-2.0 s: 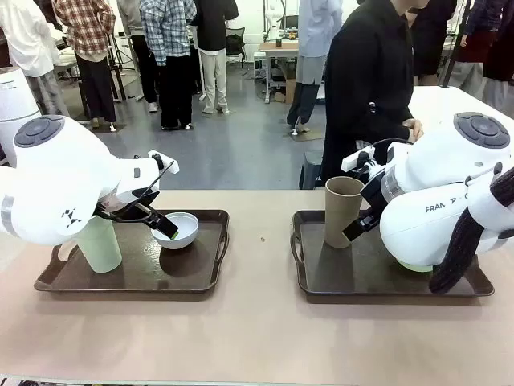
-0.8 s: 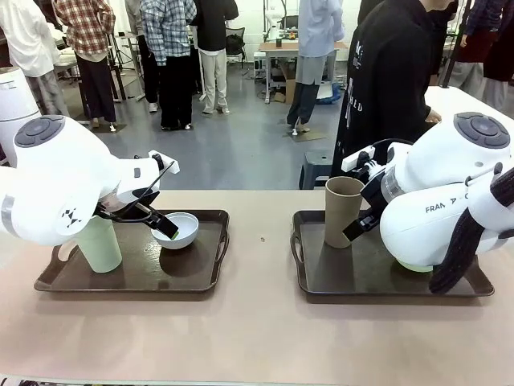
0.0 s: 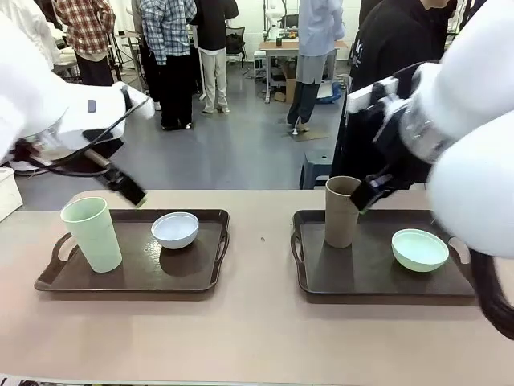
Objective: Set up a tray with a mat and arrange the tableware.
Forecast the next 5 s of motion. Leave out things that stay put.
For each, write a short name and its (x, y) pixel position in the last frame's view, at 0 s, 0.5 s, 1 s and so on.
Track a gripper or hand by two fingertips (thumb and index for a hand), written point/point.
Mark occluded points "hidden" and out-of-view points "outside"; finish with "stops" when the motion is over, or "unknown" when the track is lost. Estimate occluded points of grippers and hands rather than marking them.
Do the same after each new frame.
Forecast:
beige cloth mat: hidden hidden hidden hidden (432, 122) (395, 126) (348, 131) (302, 137) (258, 137) (215, 136) (185, 149)
hand on the left: outside outside outside outside (434, 117)/(434, 125) (392, 120)/(390, 127) (339, 123)/(335, 130) (286, 126)/(280, 132) (246, 126)/(244, 130) (210, 125)/(212, 127) (177, 133)/(177, 136)
hand on the right: outside outside outside outside (427, 108)/(438, 117) (396, 114)/(405, 123) (356, 123)/(364, 131) (317, 131)/(323, 138) (271, 134)/(273, 142) (224, 135)/(220, 146) (201, 150)/(200, 159)
robot's left gripper: (147, 198)/(115, 174) (143, 200)/(111, 176) (138, 205)/(105, 181) (148, 185)/(115, 173) (107, 114)/(91, 130) (81, 82)/(90, 123) (74, 132)/(87, 179) (61, 105)/(82, 154) stops
robot's right gripper: (401, 187)/(360, 209) (434, 196)/(387, 217) (475, 165)/(432, 154) (471, 158)/(451, 122) outside outside outside outside stops

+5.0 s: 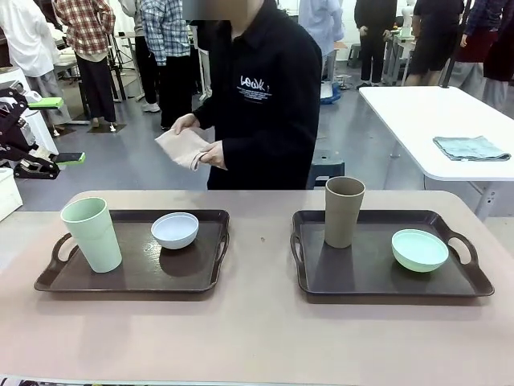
beige cloth mat: (185, 149) (160, 155) (164, 159) (164, 159) (164, 159) (166, 155) (170, 146) (174, 136) (183, 124) (166, 121) (159, 129)
hand on the left: (177, 133)/(177, 136) (145, 142)/(140, 144) (140, 150)/(133, 152) (139, 151)/(132, 153) (138, 151)/(131, 153) (139, 150)/(132, 153) (143, 147)/(137, 152) (149, 145)/(144, 152) (159, 152)/(181, 167) (142, 134)/(155, 146) (139, 109)/(135, 113)
hand on the right: (201, 150)/(200, 159) (184, 149)/(187, 161) (186, 150)/(194, 160) (187, 149)/(195, 159) (188, 149)/(196, 158) (189, 142)/(197, 151) (190, 128)/(198, 136) (188, 109)/(197, 117) (183, 87)/(181, 98) (176, 83)/(177, 95) (180, 120)/(188, 129)
robot's left gripper: (62, 107)/(83, 156) (62, 107)/(83, 156) (62, 107)/(83, 156) (62, 107)/(83, 156) (62, 107)/(83, 156) (63, 107)/(83, 156) (36, 110)/(33, 141) (23, 116)/(16, 140) outside outside outside/(5, 121)
robot's right gripper: outside outside outside outside outside outside (453, 138)/(446, 97) (428, 135)/(413, 103) (315, 157)/(276, 154) (267, 166)/(226, 167) (260, 172)/(219, 174)

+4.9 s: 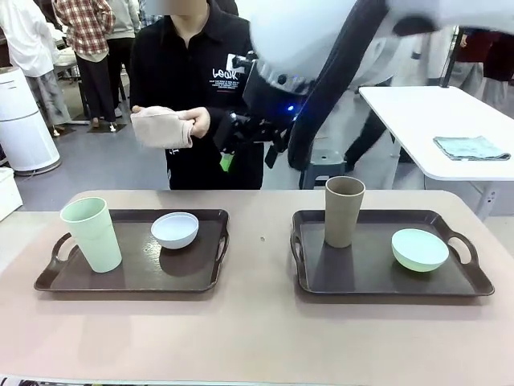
beige cloth mat: (162, 128) (145, 136) (159, 136) (161, 136) (164, 138) (161, 142) (162, 139) (161, 130) (160, 132) (164, 143) (160, 150)
hand on the left: (138, 110)/(135, 115) (142, 105)/(135, 105) (153, 97)/(149, 103) outside (166, 100)/(161, 105) (149, 107)/(144, 113) (124, 104)/(123, 112) (124, 83)/(125, 92) (138, 75)/(136, 82) (148, 82)/(144, 90) (157, 93)/(150, 100)
hand on the right: (179, 117)/(187, 127) (181, 130)/(190, 135) (165, 94)/(157, 103) (176, 96)/(160, 108) (177, 100)/(162, 109) outside (235, 104)/(239, 111) outside outside (171, 91)/(165, 102) (169, 94)/(165, 102)
robot's left gripper: outside outside/(26, 140) outside/(21, 139) outside/(24, 182) (14, 209)/(45, 188) (35, 218)/(62, 198) (53, 231)/(79, 212) (59, 237)/(85, 219) (69, 239)/(94, 221) (80, 235)/(102, 217) (90, 241)/(111, 223)
robot's right gripper: (266, 166)/(225, 168) (219, 185)/(178, 180) (225, 188)/(184, 185) (224, 219)/(187, 224) (214, 211)/(177, 216) (216, 216)/(180, 222) (215, 213)/(181, 219) (214, 215)/(181, 221) (214, 218)/(182, 225) (215, 224)/(183, 232) (212, 226)/(181, 234)

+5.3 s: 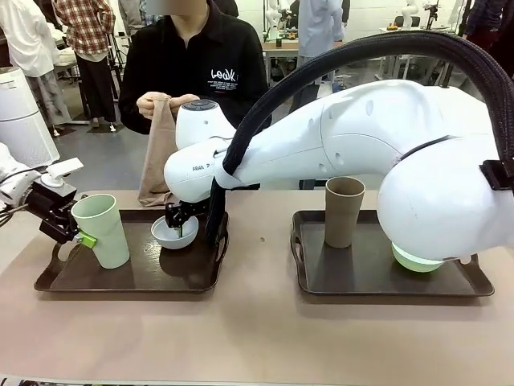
light green cup: (102, 230) (104, 228) (104, 228) (84, 203) (45, 163) (30, 150) stops
pale blue bowl: (175, 230) (173, 230) (171, 230) (165, 224) (158, 199) (151, 187) stops
beige cloth mat: (161, 154) (168, 157) (173, 158) (169, 149) (159, 156) (146, 197) (132, 238) (127, 260) stops
hand on the left: (168, 97)/(157, 104) (158, 108)/(152, 114) (148, 118)/(145, 124) (112, 107)/(115, 113) (81, 108)/(81, 118) (45, 166)/(48, 181) (26, 235)/(18, 248) (46, 237)/(32, 247) (80, 216)/(68, 223) (96, 203)/(87, 209) (132, 190)/(127, 198)
hand on the right: (171, 99)/(168, 105) outside outside (229, 98)/(232, 107) (232, 121)/(236, 129) (221, 180)/(216, 191) (204, 240)/(202, 255) (215, 240)/(222, 254) (230, 216)/(234, 226) (236, 201)/(232, 211) (242, 190)/(237, 201)
robot's left gripper: (106, 242)/(115, 233) (109, 239)/(116, 233) (105, 239)/(115, 229) (79, 220)/(99, 199) (24, 171)/(49, 145) stops
robot's right gripper: (200, 232)/(192, 234) (195, 234)/(195, 234) (193, 228)/(191, 229) (188, 221)/(185, 222) (176, 185)/(173, 185) stops

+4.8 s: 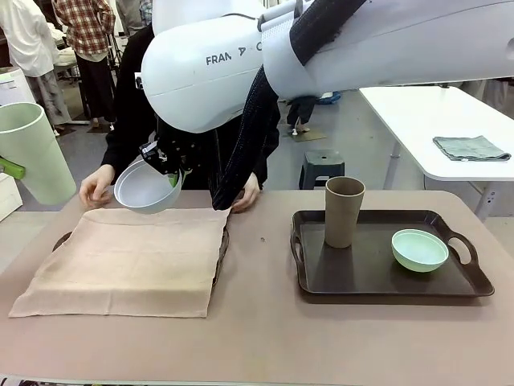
light green cup: (31, 152) (31, 152) (84, 183) (82, 191) (81, 204) (88, 217) (97, 224) (105, 228) stops
pale blue bowl: (148, 186) (148, 186) (178, 213) (173, 213) (174, 218) (179, 229) (181, 236) (181, 240) stops
hand on the left: (95, 199)/(88, 206) (187, 178)/(186, 186) (179, 167)/(178, 177) (181, 163)/(182, 172) outside (292, 168)/(288, 171) outside outside (394, 158)/(390, 165) (413, 157)/(408, 165) (447, 153)/(445, 162)
hand on the right: (238, 198)/(233, 209) (248, 179)/(243, 188) (233, 169)/(234, 178) outside (259, 170)/(255, 177) (293, 167)/(292, 172) outside outside outside (390, 142)/(399, 146) (412, 135)/(422, 138)
robot's left gripper: (25, 174)/(51, 148) (27, 174)/(52, 149) (83, 202)/(98, 177) (79, 204)/(94, 179) (79, 223)/(95, 200) (86, 237)/(103, 214) (94, 242)/(109, 219) (103, 245)/(115, 222) (100, 244)/(113, 219) (84, 244)/(94, 221) (47, 217)/(46, 196)
robot's right gripper: (178, 182)/(175, 183) (179, 183)/(176, 184) (202, 209)/(200, 210) (198, 207)/(195, 207) (197, 218)/(195, 219) (202, 232)/(200, 232) (202, 235)/(200, 236) (209, 237)/(195, 239) (214, 236)/(195, 239) (228, 214)/(193, 224) (240, 200)/(202, 212)

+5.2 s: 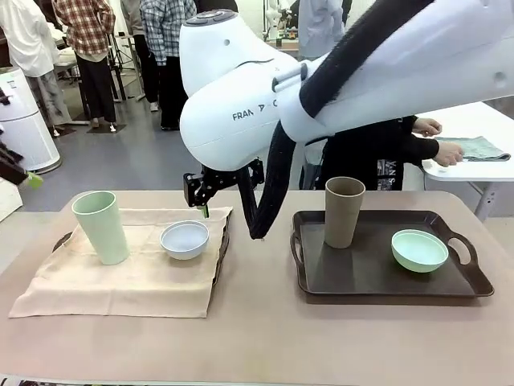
grey-green cloth mat: (471, 149) (475, 149) (472, 141) (436, 131) hidden hidden (344, 146) (351, 148) (358, 149) (363, 151) (363, 153)
hand on the left: (461, 151)/(461, 160) (475, 150)/(477, 158) (481, 126)/(479, 133) outside outside outside outside outside outside (329, 135)/(333, 143) outside
hand on the right: (426, 130)/(437, 133) (448, 133)/(461, 136) outside outside (361, 135)/(357, 142) outside outside outside outside (390, 128)/(384, 136) (390, 130)/(383, 138)
robot's left gripper: (39, 186)/(23, 164) (30, 168)/outside (32, 166)/(0, 141) (32, 165)/(0, 140) (32, 165)/(0, 140) (34, 198)/(3, 178) (35, 216)/(4, 201) (67, 176)/(47, 185) (69, 174)/(50, 184) (46, 150)/(49, 183) (61, 138)/(63, 180)
robot's right gripper: (247, 200)/(207, 213) (248, 194)/(204, 208) (250, 199)/(207, 212) (248, 198)/(205, 211) (248, 198)/(205, 211) (246, 193)/(201, 201) (280, 202)/(232, 207) (291, 169)/(249, 157) (291, 169)/(249, 157) (314, 160)/(278, 139) (287, 176)/(245, 164)

